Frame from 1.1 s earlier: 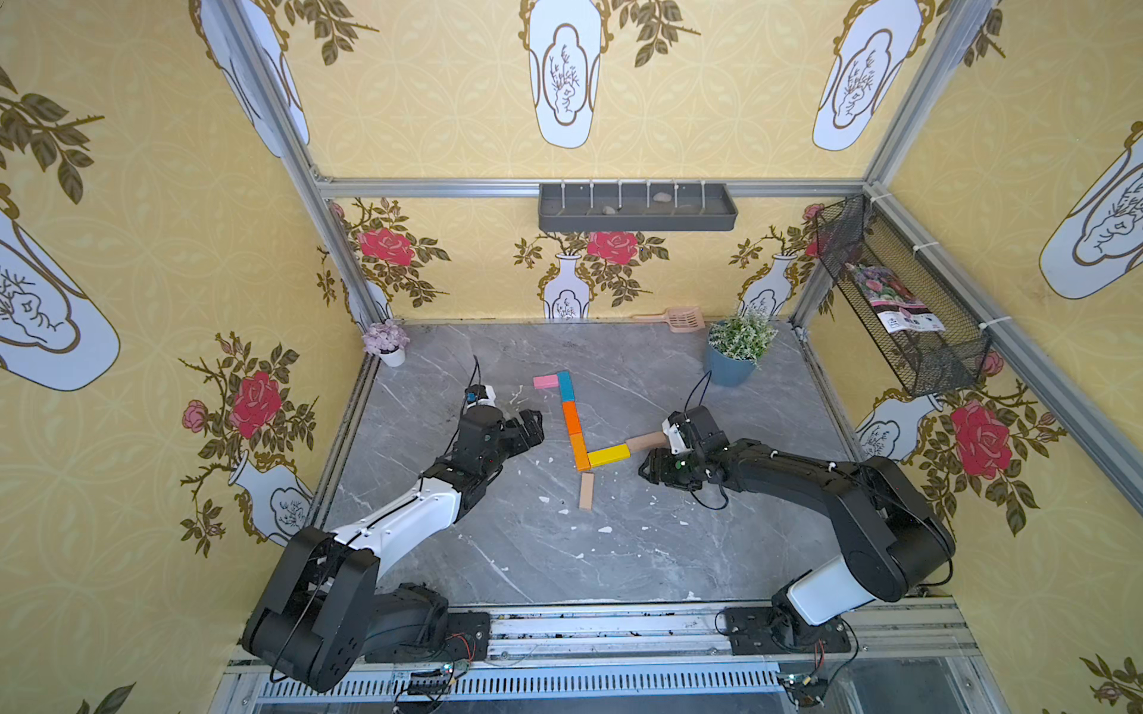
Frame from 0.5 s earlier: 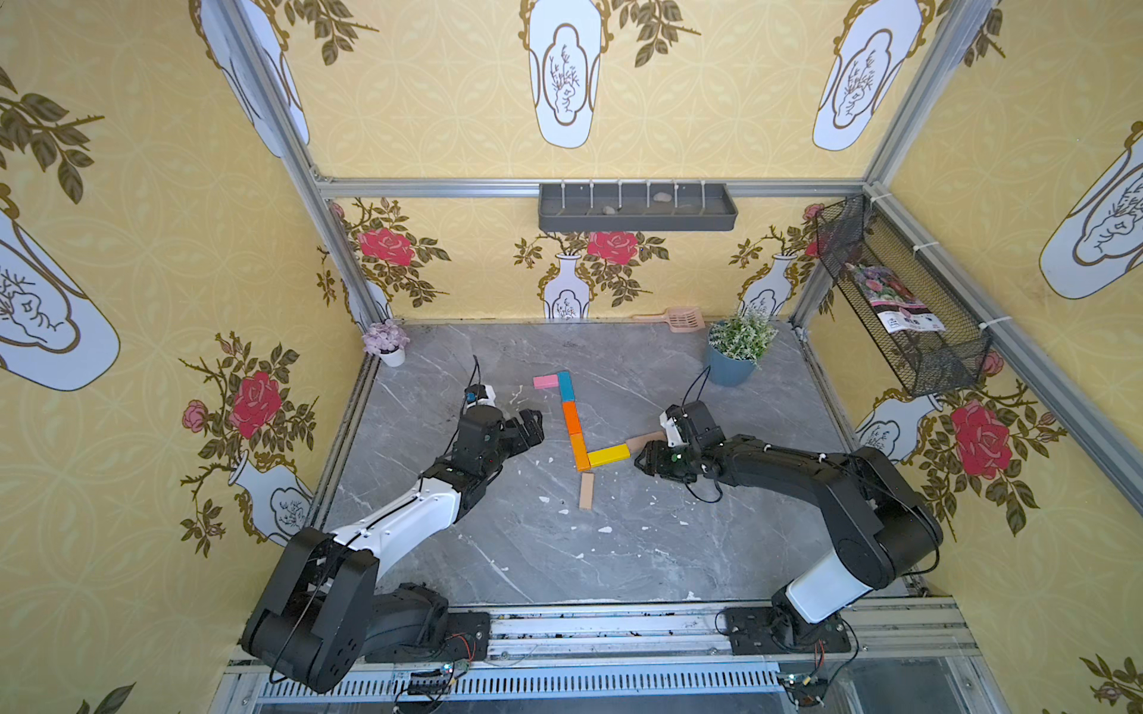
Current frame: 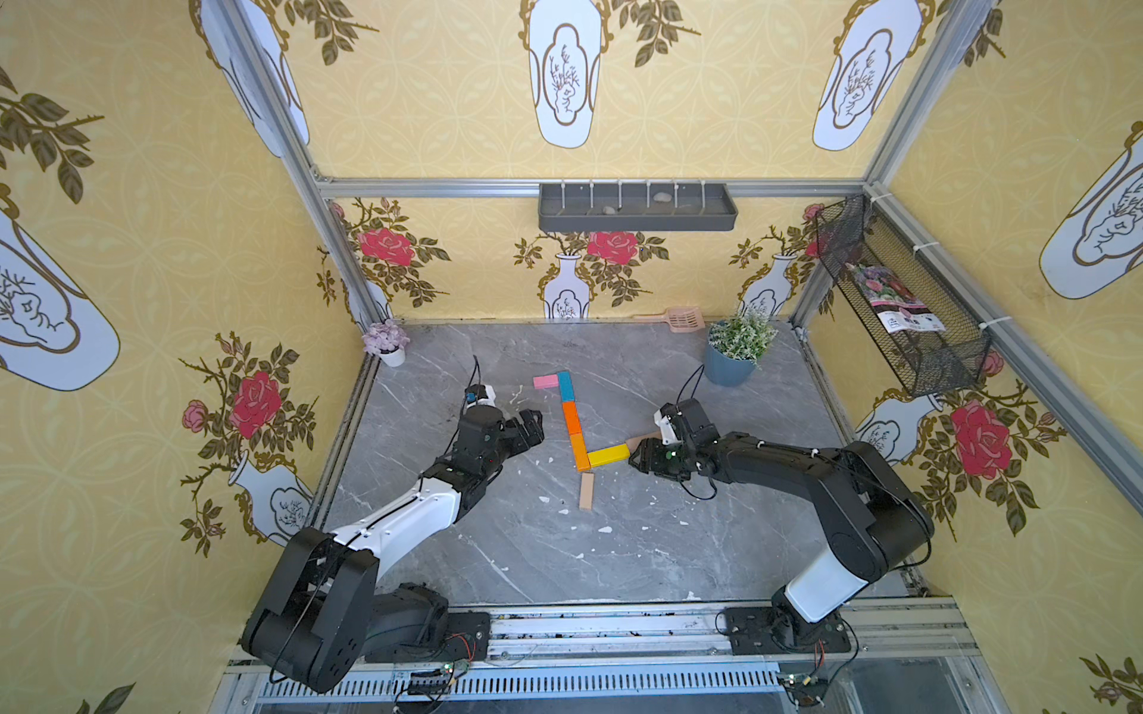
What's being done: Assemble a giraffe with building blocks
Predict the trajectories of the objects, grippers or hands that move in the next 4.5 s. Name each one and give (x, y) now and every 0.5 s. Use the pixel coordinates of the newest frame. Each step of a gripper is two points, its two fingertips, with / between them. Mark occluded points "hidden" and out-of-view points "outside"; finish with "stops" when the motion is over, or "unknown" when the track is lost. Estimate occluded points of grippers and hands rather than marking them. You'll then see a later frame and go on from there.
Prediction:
robot's left gripper: (503, 429)/(540, 414) (503, 429)/(540, 414) (503, 429)/(540, 414) (517, 429)/(557, 421) (518, 427)/(560, 422) (526, 421)/(568, 426) (434, 410)/(484, 411) (395, 446)/(443, 437) (402, 424)/(449, 417) (406, 426)/(452, 419)
robot's right gripper: (630, 461)/(651, 466) (634, 457)/(655, 463) (635, 455)/(657, 462) (674, 395)/(718, 399) (741, 434)/(788, 438) (757, 430)/(801, 441) stops

